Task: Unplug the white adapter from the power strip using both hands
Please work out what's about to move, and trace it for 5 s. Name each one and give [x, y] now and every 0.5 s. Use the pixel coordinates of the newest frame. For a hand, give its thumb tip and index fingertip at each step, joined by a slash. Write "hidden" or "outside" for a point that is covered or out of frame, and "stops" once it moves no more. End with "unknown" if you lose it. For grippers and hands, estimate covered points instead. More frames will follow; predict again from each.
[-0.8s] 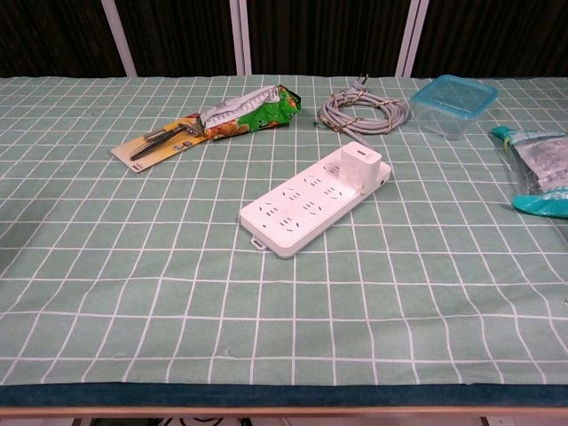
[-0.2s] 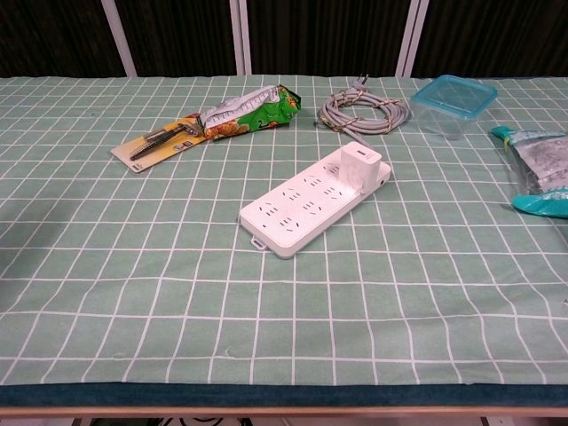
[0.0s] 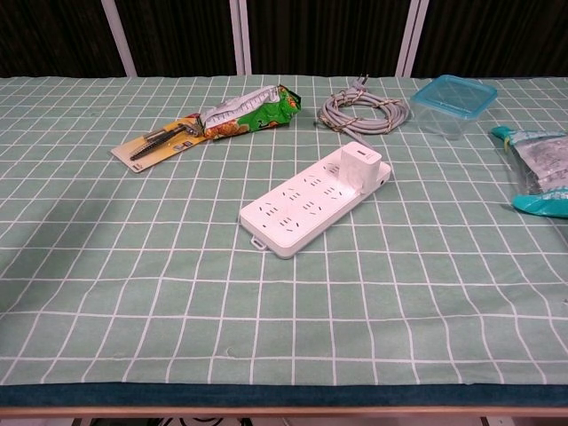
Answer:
left robot hand: outside [97, 184]/[153, 114] [198, 232]/[250, 175] [259, 258]/[308, 209] [273, 263]/[321, 215] [273, 264]/[321, 217] stops
right robot hand: outside outside outside outside [460, 130]/[410, 35] [427, 161]/[380, 93] [406, 179]/[358, 130] [389, 189]/[348, 148] [382, 194]/[346, 159] [377, 192]/[347, 157] [378, 190]/[347, 155]

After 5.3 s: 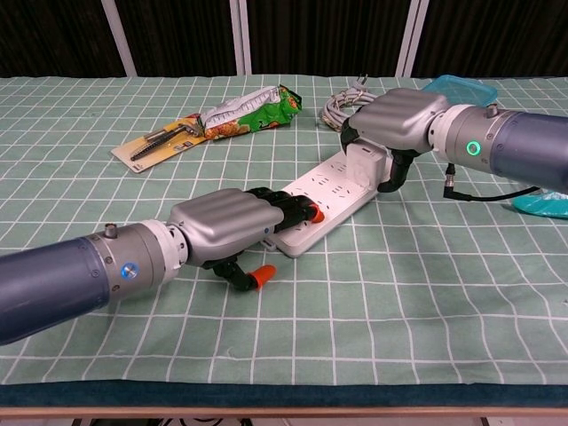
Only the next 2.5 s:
white adapter: [367, 166] [355, 154] [360, 111] [429, 117] [476, 161] [484, 171]
left robot hand: [275, 269]/[323, 219] [275, 270]/[323, 220] [262, 236]/[304, 185] [168, 140]/[206, 74] [36, 131]/[67, 48] outside
right robot hand: [378, 189]/[347, 154] [370, 178]/[337, 133] [376, 138]/[341, 89] [446, 141]/[413, 91] [515, 164]/[475, 111] [550, 174]/[512, 91]

